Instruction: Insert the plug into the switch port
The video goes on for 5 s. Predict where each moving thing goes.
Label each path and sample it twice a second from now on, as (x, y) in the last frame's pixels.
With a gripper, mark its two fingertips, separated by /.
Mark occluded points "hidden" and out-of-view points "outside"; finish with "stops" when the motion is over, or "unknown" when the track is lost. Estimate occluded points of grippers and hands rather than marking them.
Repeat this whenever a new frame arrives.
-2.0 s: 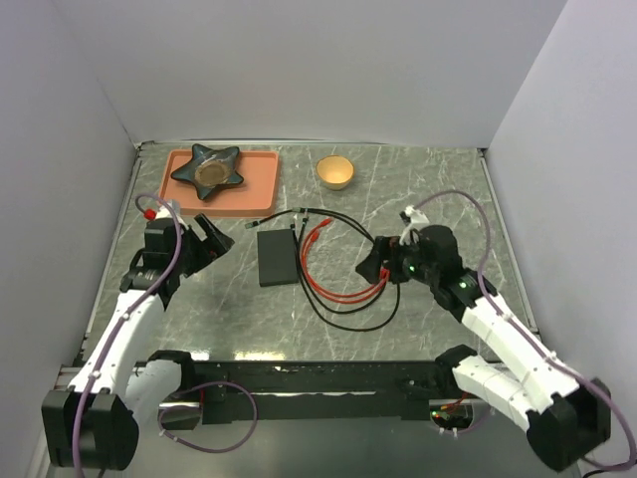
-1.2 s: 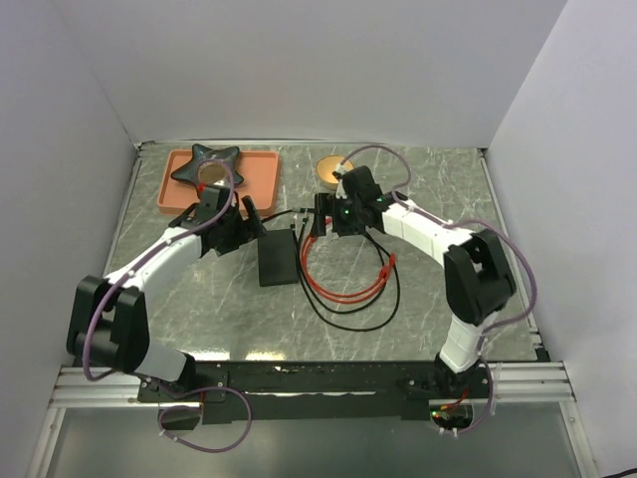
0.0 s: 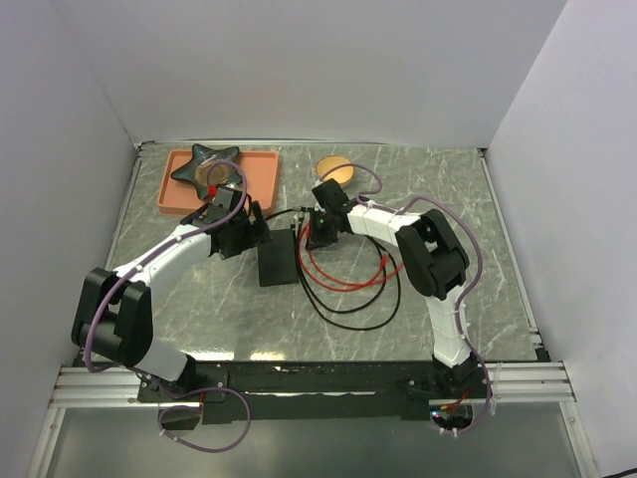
robot's left gripper: (241, 251)/(270, 239) (241, 243)/(270, 231) (263, 205)/(285, 197) (286, 219)/(300, 214) (301, 227)/(310, 224) (309, 227)/(309, 227) (301, 223)/(301, 223) (299, 223)/(300, 223) (299, 224)/(299, 224) (299, 224)/(299, 223) (268, 234)/(293, 222)
robot's right gripper: (308, 248)/(308, 248) (319, 242)/(319, 242) (314, 253)/(314, 253) (312, 253)/(312, 253) (313, 252)/(313, 252) (308, 253)/(323, 240) (311, 238)/(331, 224) (300, 232)/(310, 225) (299, 236)/(308, 230) (301, 234)/(301, 234) (316, 241)/(316, 241)

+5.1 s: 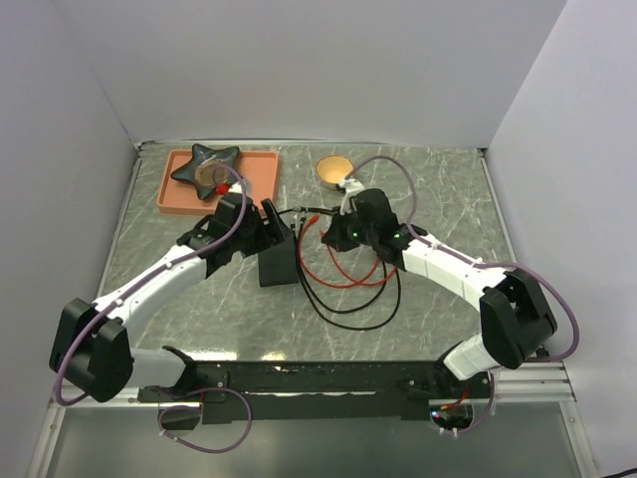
black network switch: (278, 258) (277, 258) (276, 258) (271, 257) (262, 255) (260, 255) (260, 255) (259, 257) (255, 266) (252, 271) (251, 270)
red ethernet cable: (358, 262) (378, 264) (378, 266) (377, 267) (374, 268) (371, 269) (370, 269) (365, 269) (352, 271) (340, 276) (334, 283)
robot's left gripper: (267, 244)/(291, 232) (291, 262)/(313, 253) (297, 266)/(321, 260) (282, 274)/(306, 268) (273, 266)/(297, 260) (260, 222)/(286, 215) (246, 233)/(271, 227) (250, 231)/(274, 224) (246, 239)/(269, 233) (231, 243)/(257, 234) (220, 262)/(241, 247)
robot's right gripper: (326, 238)/(326, 238) (343, 240)/(343, 240) (342, 241)/(342, 241) (341, 244)/(341, 244) (335, 249)/(335, 249) (334, 249)/(334, 249) (333, 248)/(333, 248) (327, 252)/(327, 252) (318, 255)/(318, 255) (295, 278)/(295, 278) (288, 293)/(288, 293)

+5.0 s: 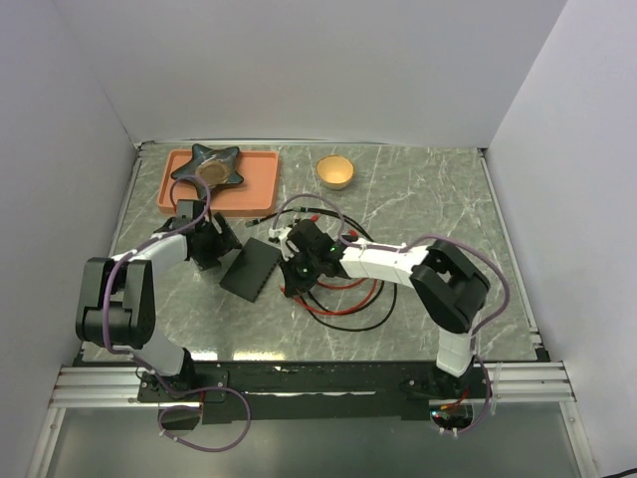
red ethernet cable: (333, 283) (330, 282) (327, 282) (325, 281) (322, 280) stops
robot's left gripper: (220, 262)/(241, 247) (233, 262)/(251, 246) (234, 263)/(251, 246) stops
robot's right gripper: (288, 293)/(288, 293) (285, 295)/(285, 295) (283, 299)/(283, 299) (277, 292)/(277, 292) (276, 294)/(276, 294) (276, 296)/(276, 296) (278, 301)/(278, 301) (276, 301)/(276, 301) stops

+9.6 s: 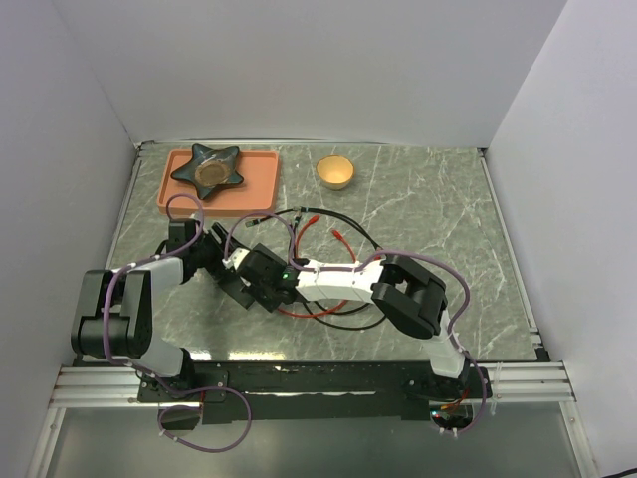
robot's left gripper: (237, 267)/(250, 251) (238, 267)/(249, 255) (239, 266)/(250, 255) (241, 264)/(253, 254) (240, 265)/(257, 251) (220, 273)/(240, 253) (186, 266)/(208, 248) (189, 278)/(213, 259) (205, 273)/(227, 256) (211, 267)/(234, 249) (218, 250)/(243, 235)
robot's right gripper: (267, 299)/(267, 299) (268, 297)/(268, 297) (268, 296)/(268, 296) (269, 295)/(269, 295) (270, 296)/(272, 295) (276, 298)/(300, 279) (300, 313)/(322, 290) (330, 305)/(355, 286) (336, 302)/(364, 285) (321, 262)/(350, 255) (306, 230)/(334, 224)

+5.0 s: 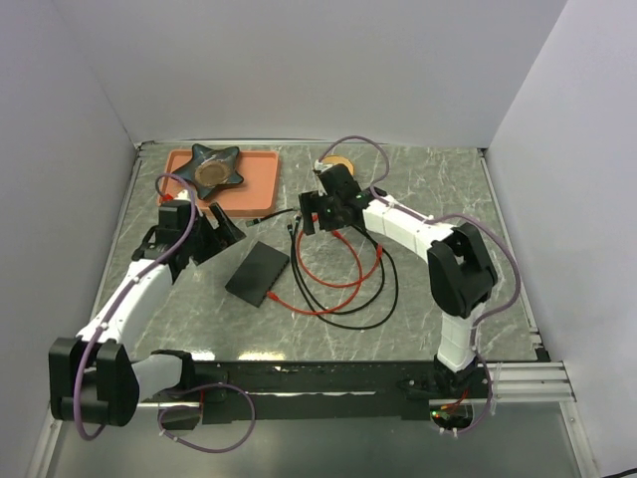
red ethernet cable: (336, 257) (336, 257) (336, 257) (336, 258) (355, 247) (354, 252) (353, 257) (351, 264) (350, 268) (349, 268) (348, 258)
robot's left gripper: (218, 250)/(243, 235) (230, 251)/(255, 237) (233, 243)/(259, 230) (243, 240)/(270, 230) (238, 240)/(266, 230) (230, 250)/(258, 239) (244, 252)/(269, 242) (262, 248)/(281, 241) (250, 258)/(272, 247) (244, 261)/(268, 248) (245, 263)/(270, 251)
robot's right gripper: (306, 230)/(334, 224) (319, 233)/(346, 227) (298, 220)/(320, 216) (301, 227)/(320, 223) (310, 227)/(312, 226) (321, 241)/(321, 241) (319, 249)/(319, 249) (313, 248)/(313, 248) (310, 276)/(322, 266) (311, 273)/(323, 261) (314, 280)/(322, 271)

